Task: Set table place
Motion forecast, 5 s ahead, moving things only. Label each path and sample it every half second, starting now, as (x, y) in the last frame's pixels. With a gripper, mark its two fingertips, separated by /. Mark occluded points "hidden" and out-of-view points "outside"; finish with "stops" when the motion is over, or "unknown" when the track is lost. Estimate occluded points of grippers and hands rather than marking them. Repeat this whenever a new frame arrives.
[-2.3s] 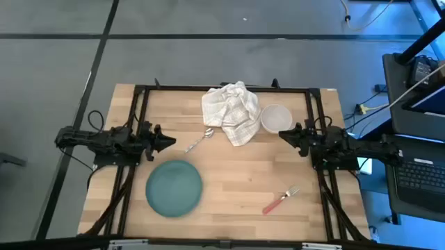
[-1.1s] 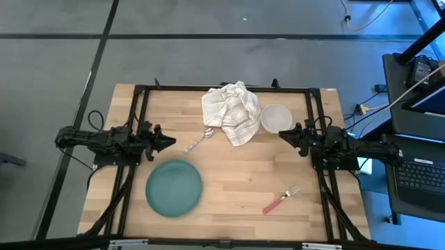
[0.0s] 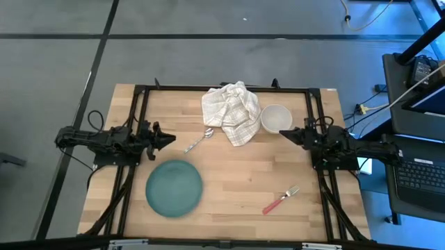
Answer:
teal plate: (174, 188) (174, 188) (174, 188) (174, 188) (174, 188) (174, 188) (174, 188) (174, 189) (189, 183) (213, 169) (222, 169)
robot's left gripper: (176, 138)/(176, 139) (165, 137)/(164, 139) (166, 138)/(165, 140) (175, 130)/(175, 132) (167, 155)/(168, 157) (169, 160)/(169, 162) (169, 161)/(169, 163) (170, 162)/(170, 162) (181, 155)/(181, 156) (202, 141)/(202, 141) (215, 142)/(215, 142)
robot's right gripper: (281, 132)/(279, 131) (304, 116)/(300, 115) (288, 114)/(284, 113) (245, 133)/(244, 130) (234, 143)/(234, 141) (233, 143)/(234, 141) (233, 143)/(233, 141) (233, 143)/(233, 141) (233, 143)/(233, 141) (247, 141)/(243, 140) (255, 142)/(249, 140)

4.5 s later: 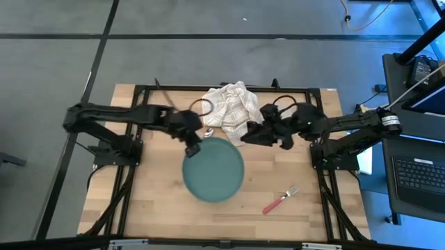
teal plate: (213, 169) (222, 169) (219, 175) (221, 174) stops
robot's left gripper: (202, 141)/(202, 141) (215, 142)/(215, 142) (215, 147)/(215, 147) (216, 145)/(216, 145) (216, 145)/(216, 145) (218, 144)/(218, 146) (219, 141)/(220, 143) (229, 142)/(230, 144) (239, 138)/(240, 140) (242, 135)/(243, 136) (234, 126)/(234, 127)
robot's right gripper: (247, 141)/(243, 140) (255, 142)/(249, 140) (255, 142)/(249, 140) (243, 150)/(240, 148) (242, 157)/(242, 155) (253, 148)/(256, 145) (266, 134)/(269, 130) (268, 130)/(271, 127) (268, 136)/(271, 133) (269, 133)/(272, 130) (268, 133)/(268, 132)

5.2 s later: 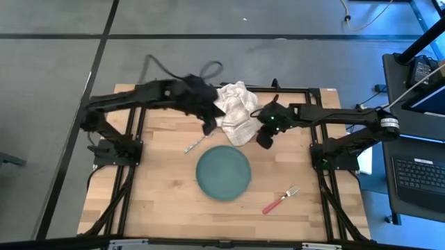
white bowl: (269, 119) (235, 136) (227, 159) (228, 170) (227, 170) (226, 170) stops
robot's left gripper: (223, 113)/(223, 113) (203, 94)/(203, 94) (200, 100)/(200, 100) (198, 96)/(198, 96) (198, 95)/(198, 96) (198, 95)/(198, 96) (198, 95)/(198, 96) (198, 95)/(198, 96) (196, 97)/(196, 97) (186, 108)/(186, 109) (184, 125)/(184, 126)
robot's right gripper: (256, 132)/(256, 132) (238, 154)/(238, 154) (235, 174)/(235, 174) (238, 184)/(238, 184) (233, 184)/(232, 184) (234, 186)/(234, 186) (233, 182)/(233, 182) (233, 184)/(230, 181) (233, 176)/(231, 171) (252, 174)/(254, 169) (258, 179)/(262, 175)

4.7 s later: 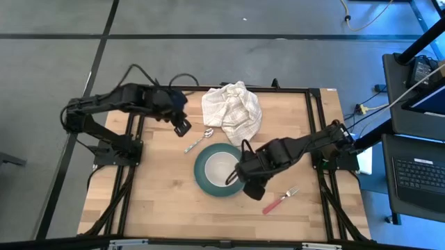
robot's left gripper: (185, 115)/(186, 116) (182, 128)/(182, 128) (189, 138)/(190, 139) (189, 140)/(190, 142) (189, 141)/(191, 144) (191, 146)/(192, 148) stops
robot's right gripper: (256, 180)/(259, 176) (265, 185)/(268, 182) (279, 220)/(282, 216) (283, 219)/(285, 214) (287, 211)/(287, 206) (285, 207)/(284, 203) (282, 210)/(280, 205) (281, 204)/(280, 199) (277, 207)/(275, 202) (275, 208)/(273, 204) (273, 206)/(272, 204)

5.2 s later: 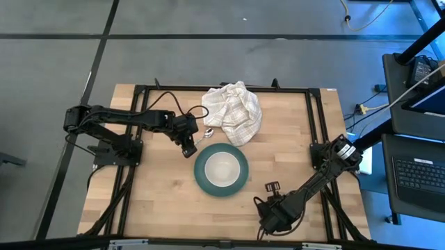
robot's left gripper: (193, 146)/(195, 148) (193, 146)/(195, 148) (193, 146)/(195, 148) (193, 146)/(195, 148) (193, 146)/(195, 148) (194, 146)/(195, 148) (194, 146)/(195, 148) (198, 139)/(199, 141) (198, 130)/(198, 132) (204, 137)/(203, 142) (206, 142)/(205, 146)
robot's right gripper: (272, 206)/(272, 204) (270, 206)/(270, 206) (269, 204)/(268, 201) (270, 215)/(269, 208) (269, 211)/(267, 205) (267, 211)/(266, 205) (267, 209)/(266, 207) (263, 200)/(263, 198) (240, 176)/(240, 175) (221, 153)/(222, 151) (217, 151)/(218, 149)

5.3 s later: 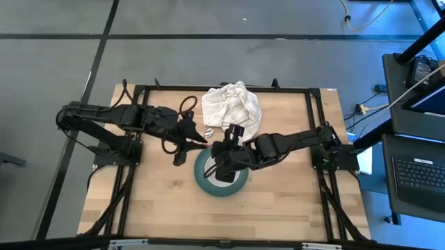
fork with pink handle: (222, 149) (222, 149) (220, 148) (220, 147) (220, 147) (220, 147) (220, 147) (218, 147) (200, 145) (178, 144) hidden
robot's left gripper: (207, 143)/(206, 147) (207, 143)/(206, 147) (205, 142)/(205, 146) (205, 141)/(205, 146) (206, 141)/(206, 145) (207, 142)/(206, 144) (207, 142)/(206, 144) (205, 142)/(205, 143) (194, 138)/(194, 139) (178, 148)/(178, 149) (182, 166)/(182, 167)

